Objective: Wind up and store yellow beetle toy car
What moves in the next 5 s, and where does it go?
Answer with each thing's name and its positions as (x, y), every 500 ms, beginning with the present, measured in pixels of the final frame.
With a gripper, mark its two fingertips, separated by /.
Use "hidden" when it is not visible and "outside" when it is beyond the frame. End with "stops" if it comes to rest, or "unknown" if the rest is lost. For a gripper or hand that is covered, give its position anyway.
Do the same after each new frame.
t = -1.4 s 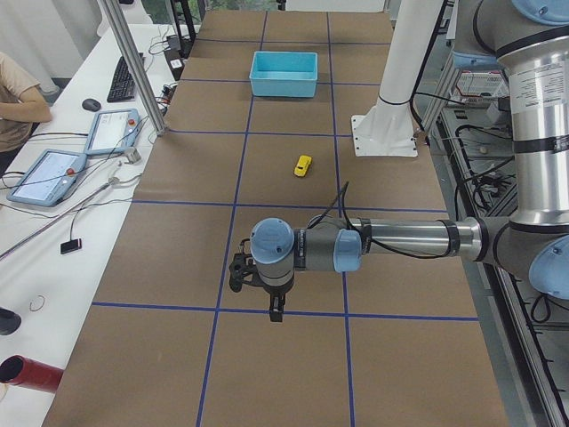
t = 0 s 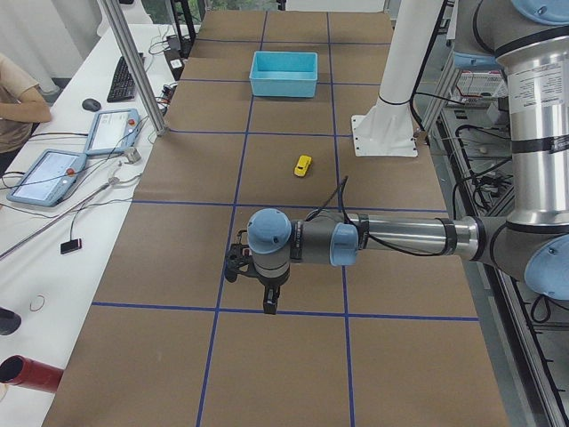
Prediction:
robot's left gripper: (273, 307)/(278, 275) (259, 267)/(270, 240) (256, 213)/(275, 194) (271, 173)/(293, 162) (294, 152)/(316, 147) (290, 149)/(312, 151) (284, 145)/(305, 148) (291, 150)/(312, 153) (297, 153)/(316, 157) (296, 156)/(314, 160) (295, 156)/(314, 161)

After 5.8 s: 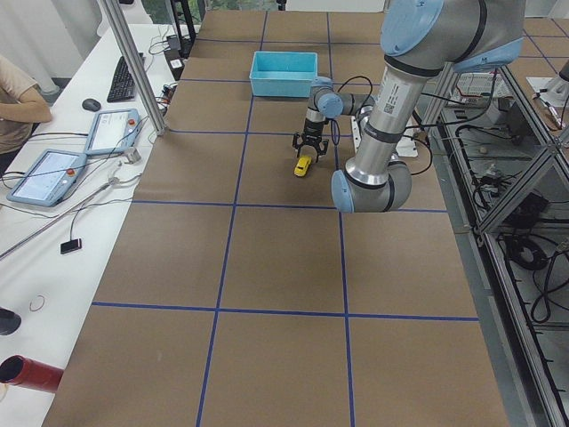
yellow toy car: (303, 165) (303, 165) (303, 165) (301, 166) (291, 166) (280, 166) (282, 175) (284, 182) (285, 189) (286, 194) (286, 197)
robot's left gripper: (299, 158)/(316, 163) (300, 159)/(316, 163) (301, 159)/(316, 163) (300, 157)/(311, 161) (285, 153)/(296, 156) (273, 158)/(285, 159) (278, 167)/(290, 168) (281, 175)/(293, 177) (282, 182)/(294, 183) (281, 185)/(293, 186) (282, 187)/(294, 189)

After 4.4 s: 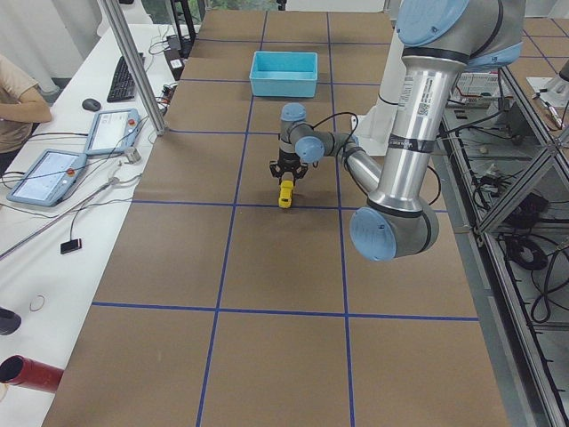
yellow toy car: (285, 194) (286, 197) (286, 200) (287, 203) (288, 205) (288, 207) (290, 210) (291, 213) (292, 216) (293, 219) (293, 223)
robot's left gripper: (281, 184)/(293, 185) (282, 187)/(294, 188) (282, 190)/(294, 191) (283, 193)/(295, 194) (283, 194)/(295, 195) (284, 198)/(296, 199) (286, 201)/(298, 202) (287, 204)/(299, 205) (287, 206)/(300, 208) (288, 210)/(300, 211) (287, 213)/(300, 215)

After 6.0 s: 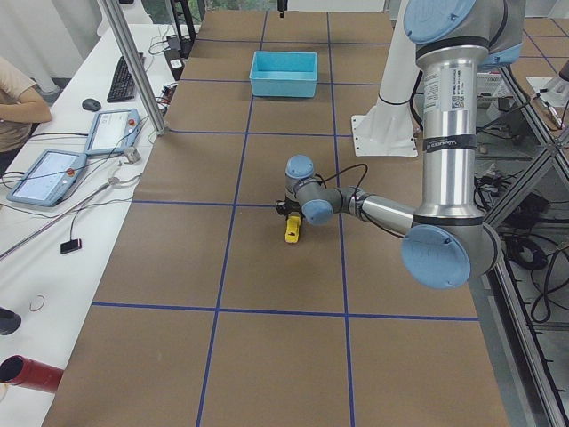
yellow toy car: (293, 229) hidden hidden hidden (311, 116) (312, 112) (313, 107) stops
robot's left gripper: (288, 219)/(301, 220) (289, 220)/(302, 221) (275, 222)/(299, 223) (262, 236)/(287, 234) (251, 256)/(275, 247) (255, 275)/(273, 255) (259, 293)/(268, 266) (269, 318)/(273, 286) (258, 328)/(265, 295) (251, 322)/(255, 288) (252, 312)/(254, 278)
robot's right gripper: (284, 21)/(287, 14) (284, 21)/(287, 14) (284, 21)/(287, 15) (284, 22)/(287, 15) (284, 22)/(287, 15) (284, 22)/(287, 15) (283, 21)/(286, 15) (282, 22)/(285, 15) (283, 24)/(283, 17) (291, 34)/(285, 28) (296, 37)/(285, 32)

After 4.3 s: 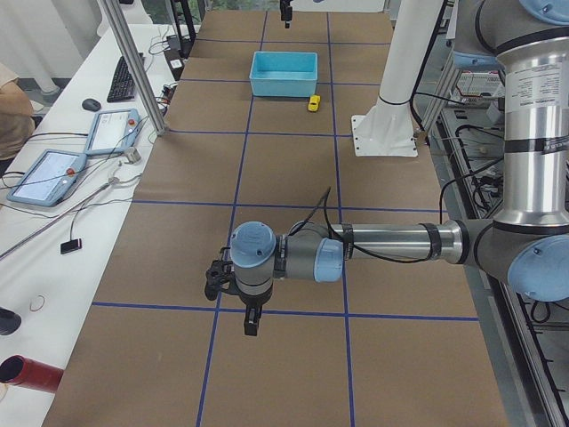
robot's left gripper: (254, 328)/(260, 295) (251, 313)/(254, 280) (254, 313)/(256, 279) (253, 313)/(256, 280) (256, 316)/(258, 283) stops
robot's right gripper: (288, 31)/(284, 24) (293, 35)/(284, 29) (302, 42)/(287, 37) (312, 63)/(294, 59) (320, 79)/(302, 76) (326, 90)/(308, 87) (327, 97)/(309, 94) (327, 101)/(310, 98) stops

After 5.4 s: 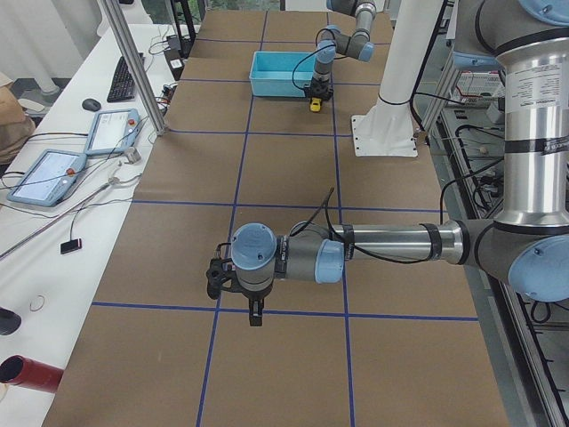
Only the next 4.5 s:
yellow toy car: (316, 104) (314, 99) (302, 82) (288, 63) (284, 61) (285, 71) (286, 77) stops
robot's right gripper: (323, 106)/(311, 104) (320, 104)/(311, 102) (306, 87)/(297, 85) (290, 61)/(280, 60) (287, 67)/(278, 66) (289, 80)/(281, 79) (294, 83)/(283, 82) (293, 72)/(276, 70) (283, 42)/(268, 36) (273, 14)/(266, 5)

